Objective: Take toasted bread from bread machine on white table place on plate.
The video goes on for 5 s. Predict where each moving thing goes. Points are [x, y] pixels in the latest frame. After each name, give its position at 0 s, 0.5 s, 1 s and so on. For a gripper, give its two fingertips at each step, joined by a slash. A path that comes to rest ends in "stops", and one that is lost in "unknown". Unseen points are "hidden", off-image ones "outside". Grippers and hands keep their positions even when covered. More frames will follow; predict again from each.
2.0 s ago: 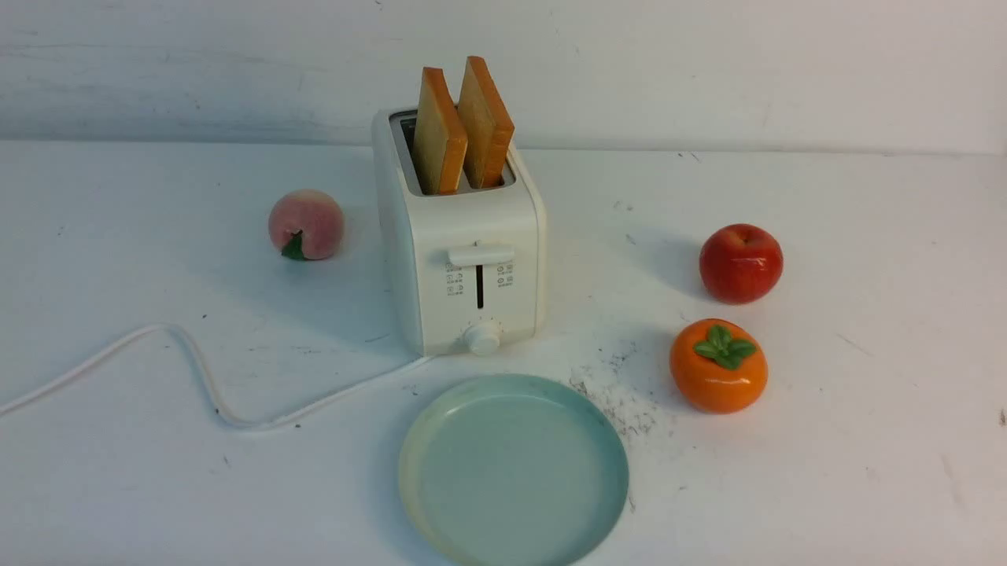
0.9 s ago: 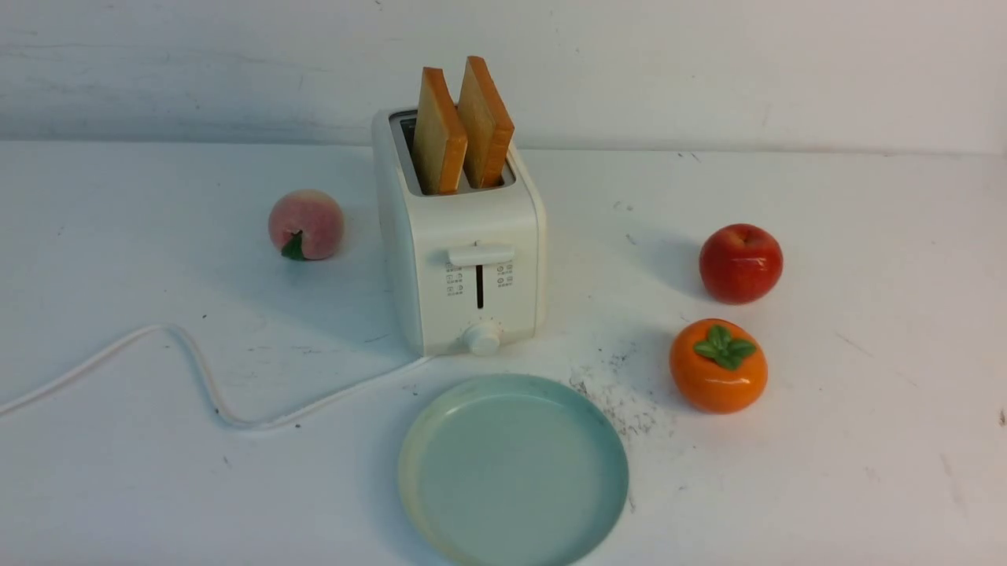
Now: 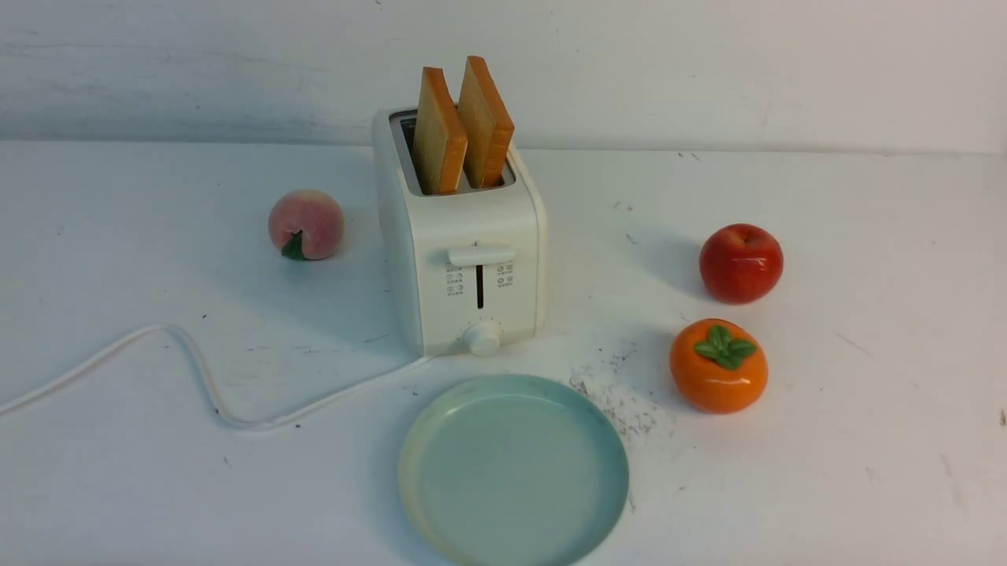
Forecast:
toasted bread slice: [485, 127] [485, 127] [485, 127] [485, 127] [485, 127] [485, 127] [485, 127] [485, 127] [486, 127] [499, 57] [662, 23]
robot's left gripper: outside [61, 552]/[32, 519] outside [112, 344]/[112, 344] [260, 453]/[260, 453] [229, 404]/[229, 404] [228, 409]/[228, 409] [229, 413]/[229, 413] [228, 414]/[229, 414] [215, 423]/[218, 422] [213, 423]/[218, 422]
robot's right gripper: outside outside outside [876, 405]/[905, 405] [622, 273]/[623, 272] [517, 126]/[528, 124] [471, 118]/[516, 112] [473, 119]/[516, 112] [483, 134]/[515, 127] [495, 69]/[508, 66] outside

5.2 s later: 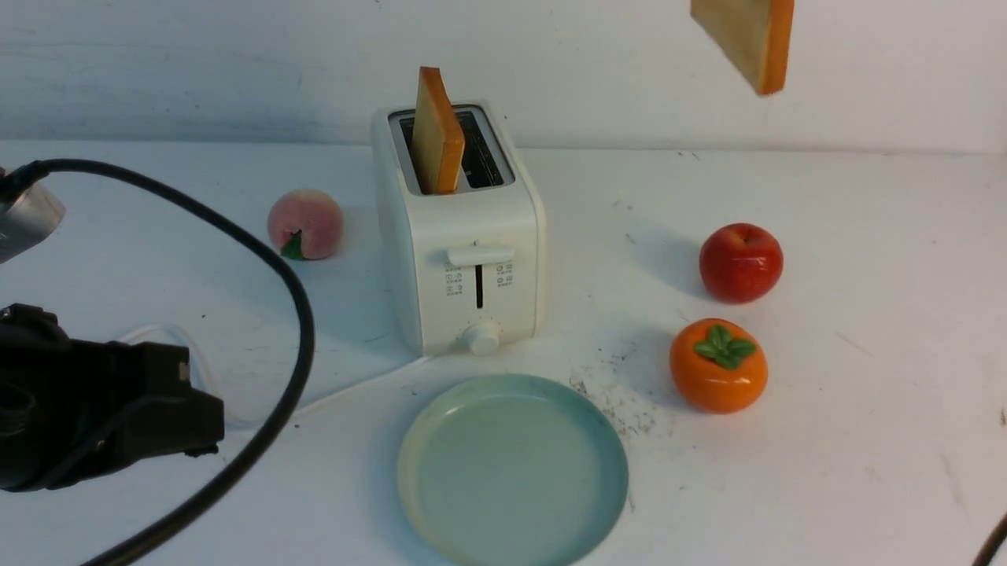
toasted bread slice: [743, 13] [560, 475] [494, 451] [493, 470] [504, 476] stops
robot's left gripper: [213, 422]/[218, 421] [213, 429]/[219, 427] [212, 431]/[219, 429] [207, 434]/[215, 432] [204, 435]/[215, 431] [202, 435]/[214, 432] [239, 415]/[252, 408] [356, 275]/[357, 275] [457, 170]/[457, 170] [439, 172]/[453, 170] [432, 135]/[479, 129]
robot's right gripper: outside [578, 434]/[591, 430] [517, 420]/[528, 416] [512, 440]/[523, 436] [533, 441]/[559, 426] [534, 423]/[582, 391] [701, 325]/[707, 321] [949, 325]/[950, 325] outside outside outside

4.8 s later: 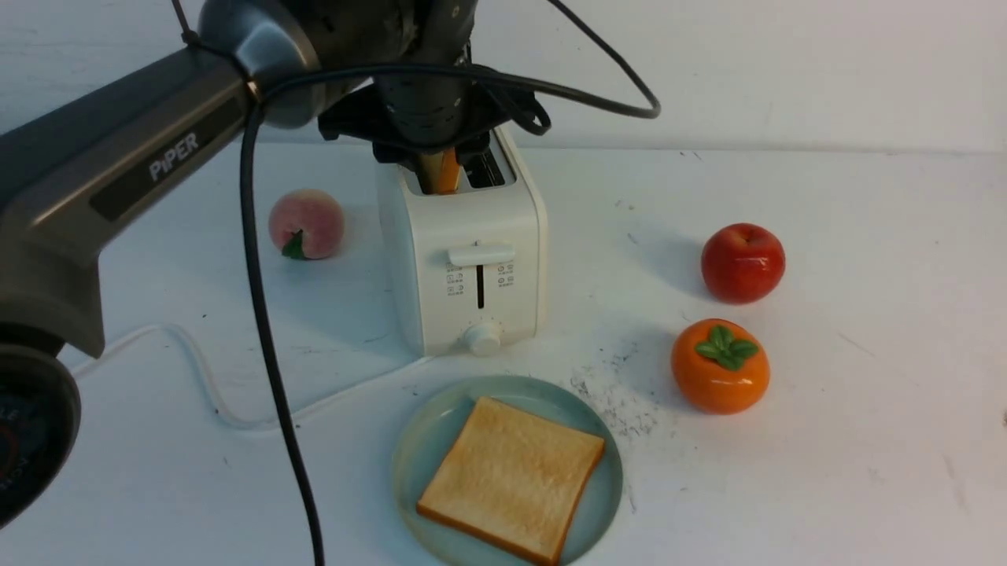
toasted bread slice: [439, 135] [439, 135] [442, 135] [445, 109] [458, 50] [461, 263] [550, 383] [577, 430] [564, 429] [550, 428] [544, 431]
robot's left gripper: [419, 158]/[461, 153] [427, 121]/[474, 117] [440, 144]/[484, 142] [436, 153]/[451, 153] outside [466, 344]/[488, 348] [567, 430]/[585, 432] [538, 414]/[555, 415] [531, 396]/[547, 393] [530, 426]/[546, 422] [531, 429]/[547, 426]

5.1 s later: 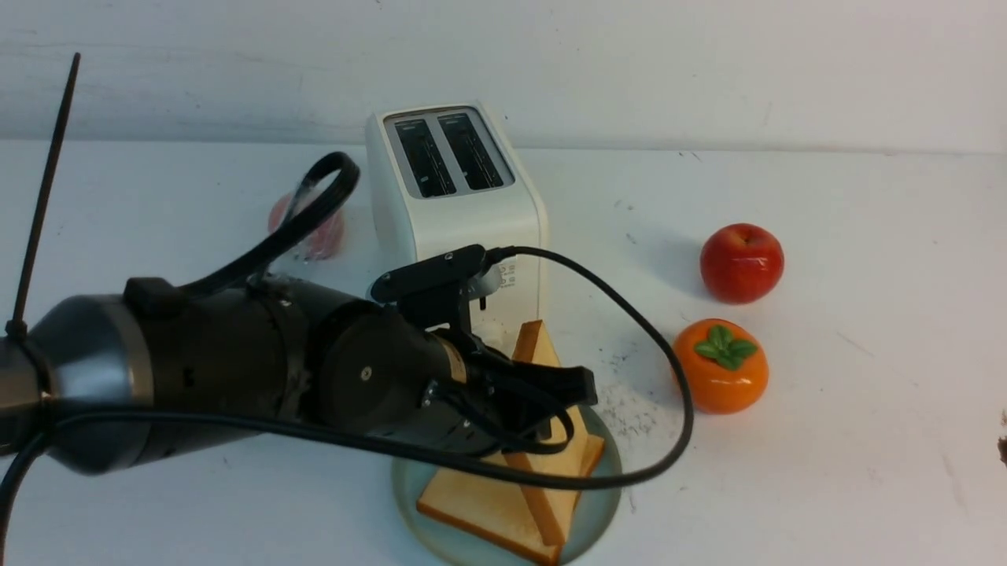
toasted bread slice: [510, 480] [514, 478] [513, 478] [488, 473] stops
toasted bread slice: [544, 432] [527, 448] [511, 443] [474, 451] [462, 465] stops
light green plate: [507, 473] [511, 473] [510, 472] [486, 467] stops
robot's left gripper: [530, 433]/[547, 429] [506, 474]/[540, 470] [466, 479]/[521, 481] [403, 478]/[460, 480] [400, 481]/[481, 480] [378, 415]/[462, 425] [388, 390]/[391, 391] [399, 378]/[399, 378] [403, 371]/[403, 371] [421, 360]/[421, 360] [431, 354]/[431, 354]
robot's right gripper: outside outside [1002, 466]/outside [999, 468]/outside [993, 472]/outside [992, 472]/outside outside outside outside outside outside

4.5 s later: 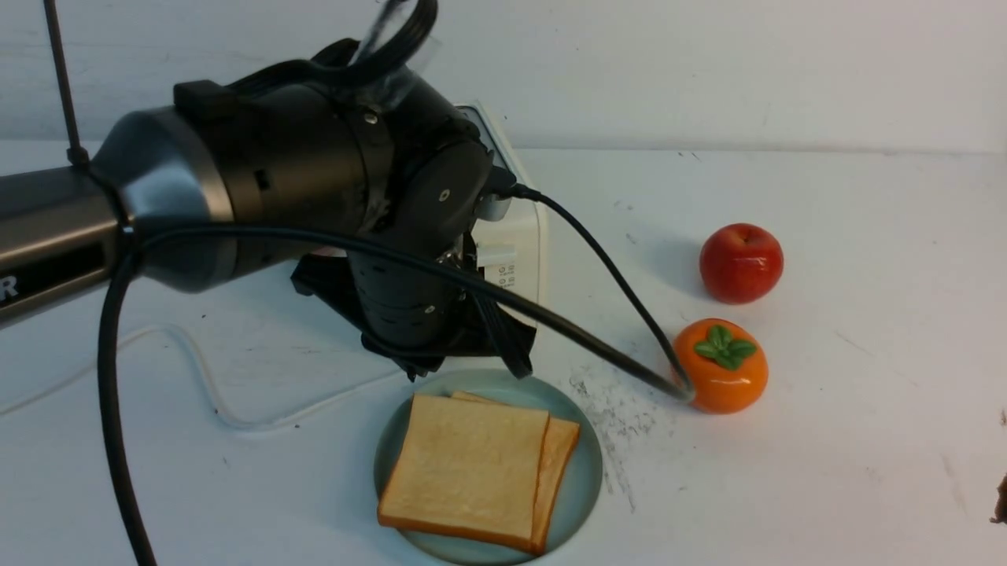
robot's left gripper: [421, 360]/[421, 360] [431, 354]/[431, 354] [430, 342]/[431, 343] [398, 285]/[399, 286] [147, 164]/[150, 164] [108, 476]/[110, 476] outside [198, 534]/[203, 535] [175, 477]/[180, 477] [41, 557]/[48, 556] outside

